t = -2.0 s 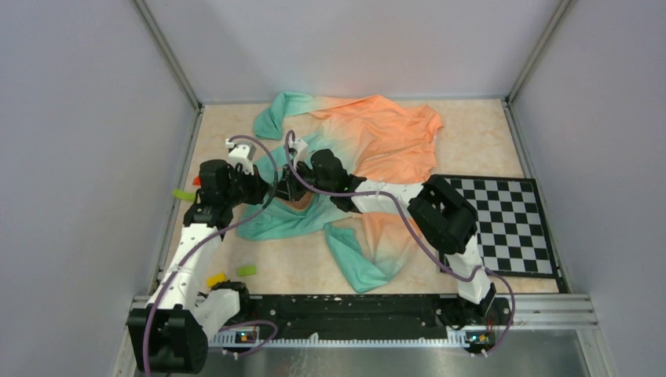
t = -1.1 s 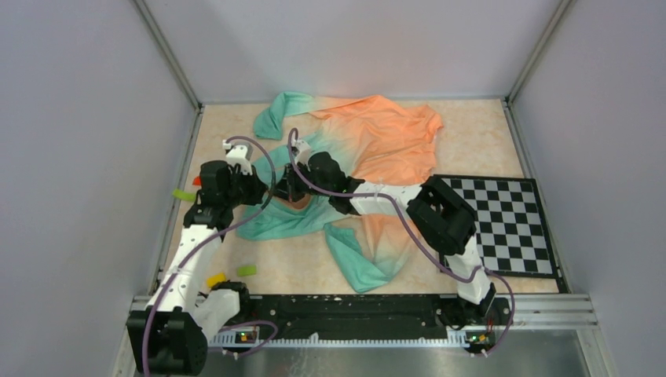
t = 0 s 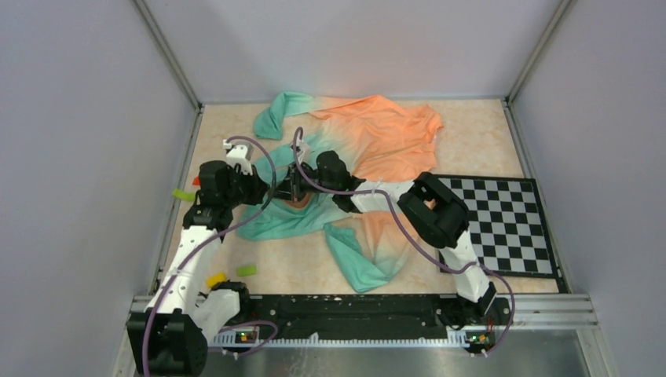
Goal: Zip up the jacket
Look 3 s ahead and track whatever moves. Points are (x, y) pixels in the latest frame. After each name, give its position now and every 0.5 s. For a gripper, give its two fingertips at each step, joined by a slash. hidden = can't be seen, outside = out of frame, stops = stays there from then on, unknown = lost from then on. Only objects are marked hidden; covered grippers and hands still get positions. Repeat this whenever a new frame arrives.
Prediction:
robot's left gripper: (268, 186)/(268, 186) (263, 187)/(263, 187) (244, 189)/(244, 189) (232, 180)/(232, 180) (229, 182)/(229, 182) (208, 179)/(232, 163) (268, 131)/(290, 138)
robot's right gripper: (270, 195)/(270, 195) (280, 193)/(280, 193) (317, 190)/(317, 190) (392, 160)/(392, 160) (434, 149)/(434, 149) (431, 142)/(455, 134) (420, 126)/(449, 117)

